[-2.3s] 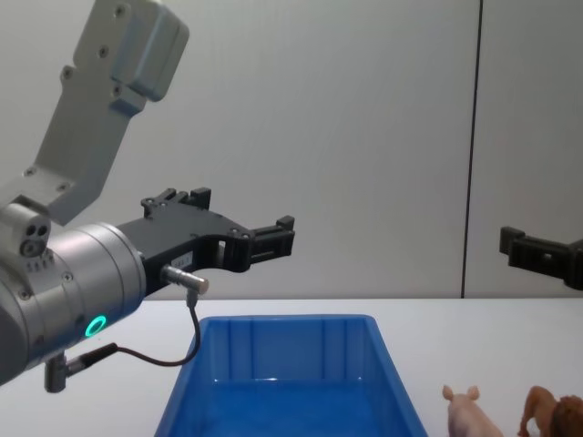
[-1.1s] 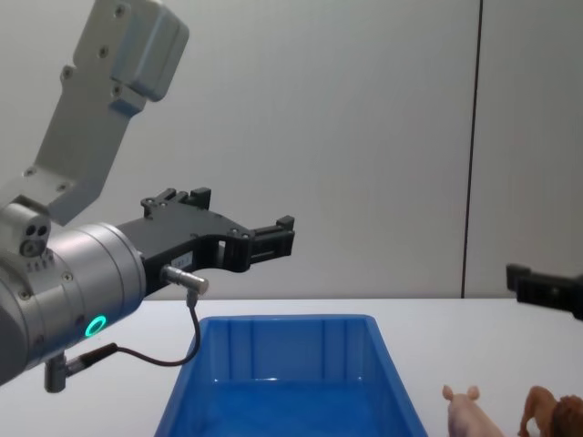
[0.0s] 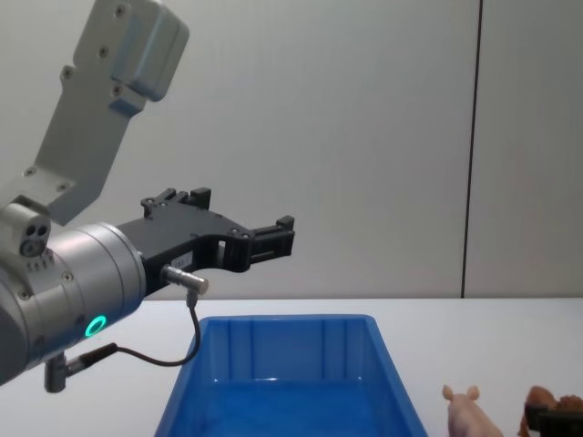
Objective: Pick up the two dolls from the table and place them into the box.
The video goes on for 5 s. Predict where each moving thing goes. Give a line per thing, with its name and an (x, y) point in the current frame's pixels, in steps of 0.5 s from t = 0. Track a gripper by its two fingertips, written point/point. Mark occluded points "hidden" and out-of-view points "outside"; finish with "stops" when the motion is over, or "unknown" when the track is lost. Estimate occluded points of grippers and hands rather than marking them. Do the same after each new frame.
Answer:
brown toy lion: (559, 421) (555, 396) (552, 372) (510, 364) (411, 383) (312, 401) (255, 430) (244, 435) stops
right gripper: (530, 418)/(581, 388) (529, 397)/(577, 372) (527, 375)/(570, 356) (491, 353)/(531, 336) (401, 329)/(442, 310) (311, 306)/(353, 284) (315, 322)/(374, 291) (377, 344)/(441, 310) (426, 394)/(491, 359) (447, 421)/(501, 399) (459, 435)/(500, 423)

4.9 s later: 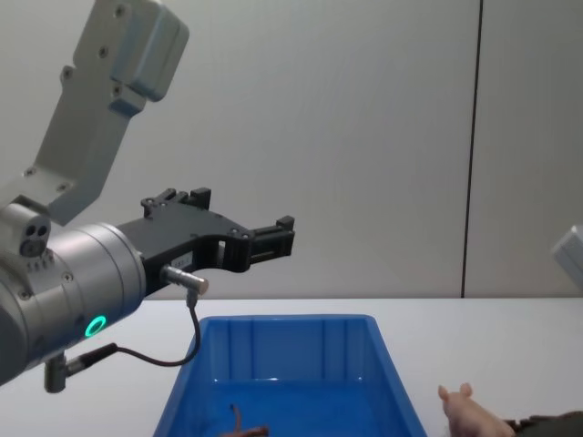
pink toy pig: (475, 422) (474, 406) (456, 323) (378, 302) (297, 403) stops
left gripper: (204, 197)/(288, 228) (204, 197)/(288, 228) (204, 197)/(288, 228) (204, 197)/(288, 228) (204, 197)/(288, 228) (204, 197)/(288, 228) (193, 200)/(278, 232) (132, 229)/(221, 263) (51, 300)/(148, 330) (41, 365)/(138, 390) (40, 413)/(134, 434)
right gripper: (459, 435)/(501, 427) (459, 426)/(497, 409) (440, 340)/(480, 322) (366, 298)/(408, 279) (309, 309)/(364, 286) (338, 315)/(402, 285) (390, 321)/(454, 288) (408, 323)/(472, 290) (414, 324)/(478, 290) stops

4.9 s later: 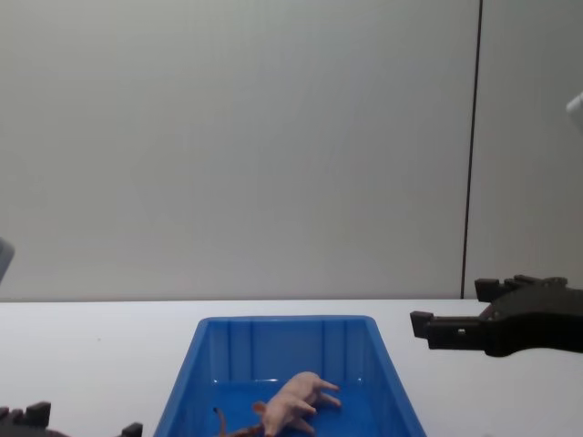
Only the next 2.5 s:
blue ball: hidden hidden hidden (96, 378) (163, 285) (212, 350)
left gripper: (40, 413)/(134, 434) outside outside (73, 381)/(127, 386) (139, 285)/(194, 296) (210, 223)/(277, 247)

